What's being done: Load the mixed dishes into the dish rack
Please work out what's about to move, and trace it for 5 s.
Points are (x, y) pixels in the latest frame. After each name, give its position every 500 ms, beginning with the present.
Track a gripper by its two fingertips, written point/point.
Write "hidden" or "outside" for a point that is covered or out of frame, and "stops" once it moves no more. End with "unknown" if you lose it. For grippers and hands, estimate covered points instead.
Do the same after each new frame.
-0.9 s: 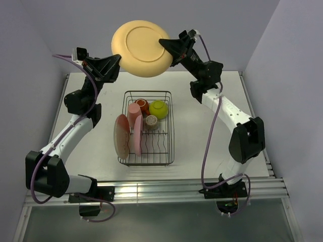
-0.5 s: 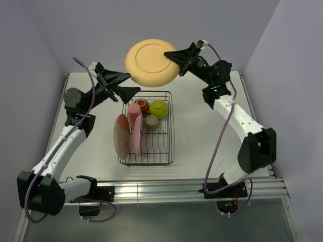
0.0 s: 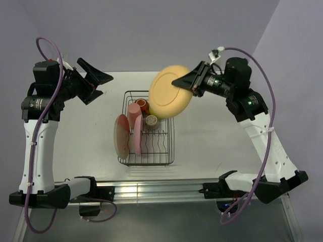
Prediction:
yellow plate: (171, 92) (165, 121) (157, 129) (155, 132) (152, 134) (149, 136) stops
robot's left gripper: (102, 91)/(112, 77) (85, 107)/(98, 92) (84, 117)/(98, 102) (78, 125)/(92, 109) (78, 137)/(92, 120) (77, 138)/(92, 122) (78, 140)/(93, 124) (87, 134)/(100, 119) (98, 130)/(109, 115) (112, 131)/(115, 114) (121, 140)/(114, 124)
robot's right gripper: (172, 83)/(173, 84) (161, 113)/(163, 114) (153, 121)/(155, 122) (148, 123)/(151, 123) (145, 126)/(149, 127) (141, 126)/(153, 127) (142, 123)/(154, 124) (158, 119)/(176, 119) (179, 135)/(192, 137) (180, 136)/(188, 141) (182, 139)/(187, 145)

